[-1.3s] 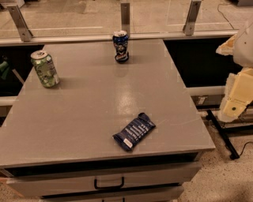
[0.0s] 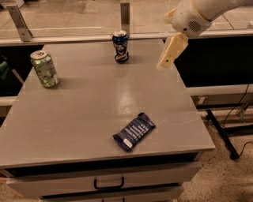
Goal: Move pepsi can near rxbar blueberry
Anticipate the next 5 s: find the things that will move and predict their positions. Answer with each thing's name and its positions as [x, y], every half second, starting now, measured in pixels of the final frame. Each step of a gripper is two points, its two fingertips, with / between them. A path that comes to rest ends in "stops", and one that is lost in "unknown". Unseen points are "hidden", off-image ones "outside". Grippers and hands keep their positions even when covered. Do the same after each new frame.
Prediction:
blue pepsi can: [121, 47] [121, 47] [121, 47] [121, 47] [121, 47] [121, 47] [121, 47] [123, 45] [129, 45] [127, 48] [127, 53]
robot gripper with yellow fingers: [160, 68]/[165, 19] [157, 69]/[164, 20] [149, 66]/[161, 23] [139, 62]/[156, 28] [129, 58]/[148, 30] [119, 55]/[135, 33] [113, 52]/[121, 40] [116, 50]/[121, 41] [123, 50]/[126, 42] [121, 54]/[125, 45] [121, 60]/[125, 50]

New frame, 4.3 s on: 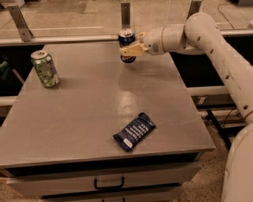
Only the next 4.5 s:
blue pepsi can: [127, 46] [127, 51] [131, 60] [140, 69] [147, 81] [151, 91] [153, 97] stops
robot gripper with yellow fingers: [121, 52]/[125, 43] [121, 58]/[125, 48] [126, 66]/[129, 55] [135, 77]/[139, 64] [144, 89]/[146, 75] [149, 101]/[151, 85] [152, 112]/[153, 91] [167, 111]/[155, 75] [178, 92]/[164, 46] [181, 65]/[174, 2]

